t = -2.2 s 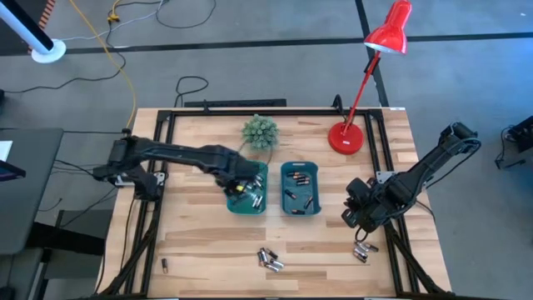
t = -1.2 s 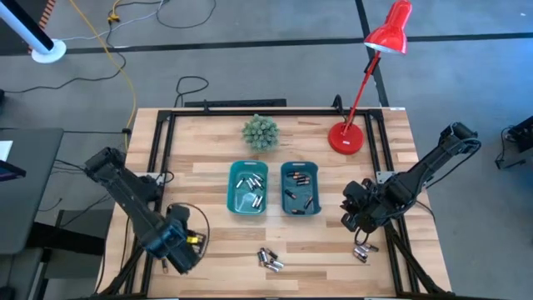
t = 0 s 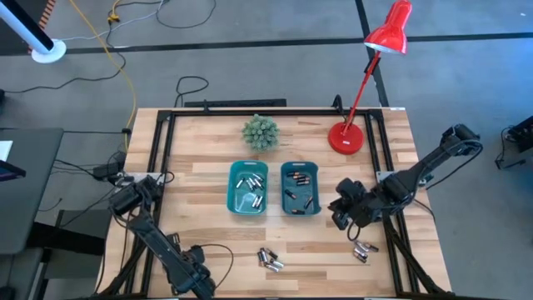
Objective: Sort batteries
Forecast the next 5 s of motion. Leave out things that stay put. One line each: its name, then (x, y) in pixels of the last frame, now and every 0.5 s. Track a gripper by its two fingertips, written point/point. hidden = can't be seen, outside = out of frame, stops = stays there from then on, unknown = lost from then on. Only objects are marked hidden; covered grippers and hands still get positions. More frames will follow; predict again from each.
black and copper battery: hidden (165, 265) (165, 265) (165, 265) (165, 265) hidden hidden hidden hidden hidden (301, 193)
robot's left gripper: (165, 257)/(167, 268) (166, 251)/(170, 267) (169, 253)/(172, 271) (168, 258)/(171, 276) (159, 262)/(161, 279) (161, 263)/(163, 280) (161, 267)/(161, 269) (169, 261)/(169, 263) (213, 239)/(214, 241) (263, 198)/(264, 200) (293, 180)/(294, 182)

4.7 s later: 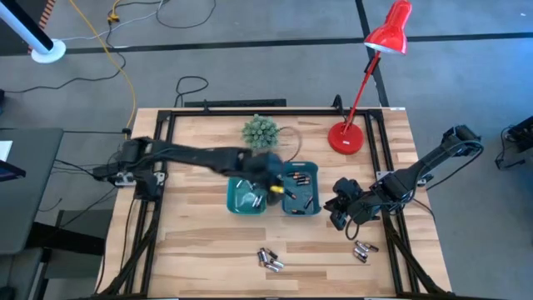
robot's left gripper: (282, 184)/(283, 186) (295, 184)/(295, 186) (295, 182)/(296, 190) (302, 177)/(302, 186) (304, 176)/(305, 186) (307, 199)/(309, 210) (300, 221)/(302, 233) (278, 225)/(279, 236) (250, 214)/(251, 226) (242, 217)/(242, 228) (240, 222)/(240, 233)
robot's right gripper: (324, 208)/(326, 204) (324, 206)/(326, 204) (321, 200)/(324, 198) (321, 199)/(324, 197) (327, 207)/(330, 204) (342, 219)/(345, 216) (345, 223)/(347, 219) (347, 229)/(350, 223) (364, 244)/(369, 236) (372, 249)/(376, 240) (372, 250)/(374, 241)

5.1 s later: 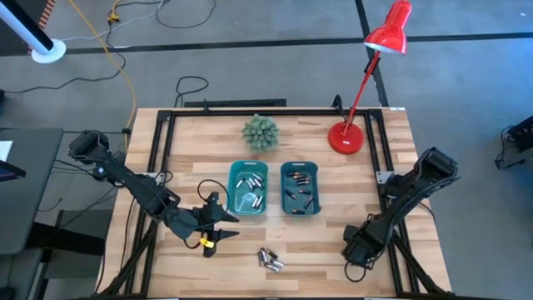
robot's right gripper: (372, 249)/(374, 241) (374, 243)/(374, 242) (369, 233)/(369, 233) (343, 208)/(343, 207) (307, 187)/(307, 187) (300, 195)/(300, 193) (298, 198)/(301, 190) (316, 192)/(319, 186) (357, 223)/(362, 218) (360, 241)/(366, 236) (358, 245)/(363, 240)

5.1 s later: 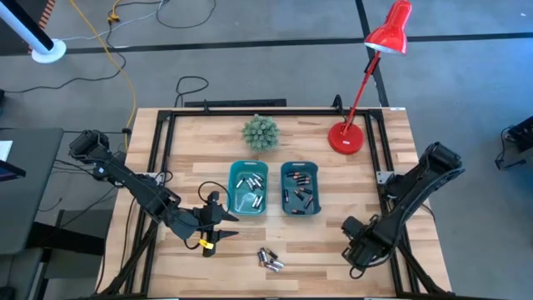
robot's right gripper: (358, 245)/(362, 240) (356, 245)/(361, 240) (357, 239)/(359, 238) (360, 216)/(361, 216) (322, 189)/(322, 189) (263, 188)/(263, 188) (250, 188)/(250, 188) (249, 189)/(251, 186) (251, 184)/(254, 176) (291, 181)/(294, 173) (344, 221)/(349, 214)

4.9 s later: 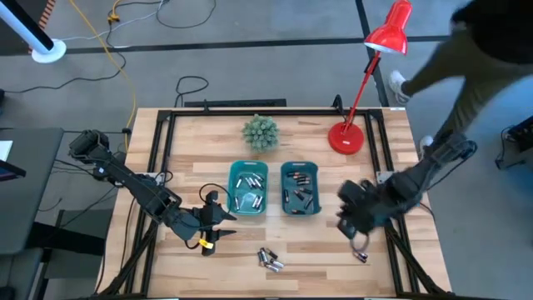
black and copper battery: (359, 257) hidden hidden hidden hidden hidden hidden hidden (331, 197) hidden hidden
silver battery: (361, 253) hidden hidden hidden hidden hidden hidden hidden (372, 237) (374, 232) (377, 227)
robot's right gripper: (337, 214)/(341, 207) (363, 244)/(368, 238) (358, 261)/(363, 254) (356, 262)/(360, 255) (356, 262)/(361, 255) (359, 258)/(359, 258) (363, 250)/(363, 250) (344, 213)/(344, 213) (302, 189)/(302, 188) (299, 191)/(300, 191) (300, 193)/(303, 187)

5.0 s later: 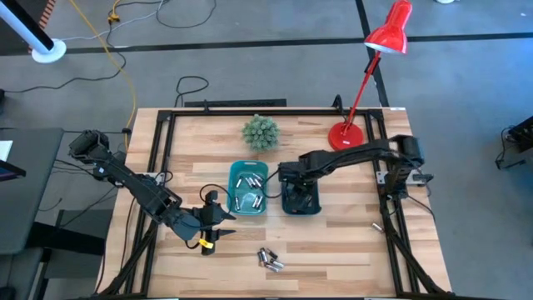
robot's right gripper: (300, 193)/(303, 187) (342, 195)/(347, 189) (370, 218)/(374, 213) (377, 226)/(381, 220) (376, 232)/(379, 226) (376, 230)/(377, 229) (363, 215)/(364, 215) (316, 184)/(317, 183) (259, 177)/(259, 176) (256, 191)/(256, 190) (253, 193)/(256, 188)

